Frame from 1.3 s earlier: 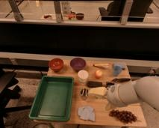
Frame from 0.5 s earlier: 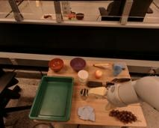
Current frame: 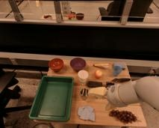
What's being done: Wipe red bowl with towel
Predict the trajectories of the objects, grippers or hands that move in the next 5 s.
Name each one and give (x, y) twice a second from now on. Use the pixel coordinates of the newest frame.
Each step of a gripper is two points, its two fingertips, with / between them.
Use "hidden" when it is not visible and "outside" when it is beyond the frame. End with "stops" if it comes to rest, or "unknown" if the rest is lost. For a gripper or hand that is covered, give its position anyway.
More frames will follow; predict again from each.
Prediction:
robot's right gripper: (106, 106)/(89, 93) (106, 106)/(89, 93) (106, 106)/(89, 93) (105, 108)/(88, 95) (100, 111)/(84, 100) (97, 114)/(81, 104) (90, 113)/(83, 108) (86, 108)/(84, 107) (82, 105)/(80, 104) (76, 102)/(75, 101) (72, 100)/(68, 99)

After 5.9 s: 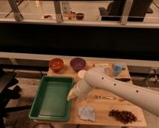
robot's right gripper: (81, 104)/(63, 96) (86, 107)/(68, 97) (92, 111)/(74, 99) (92, 115)/(75, 101) (92, 118)/(78, 103) (93, 120)/(79, 106) (93, 121)/(79, 107) (92, 121)/(80, 107) (91, 120)/(80, 107) (87, 115)/(83, 111) (87, 114)/(85, 112)

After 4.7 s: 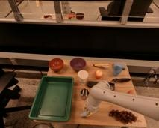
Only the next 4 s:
light blue-gray towel: (87, 112) (87, 111) (87, 108) (83, 100) (77, 94) (73, 90) (71, 85) (68, 81) (66, 77)
robot's right gripper: (87, 114)/(84, 112) (87, 112)/(86, 111) (86, 109)/(85, 108) (84, 101)/(82, 99) (77, 94)/(75, 93) (73, 88)/(71, 87) (71, 83)/(69, 82) (65, 80)/(64, 79) (65, 76)/(64, 76)

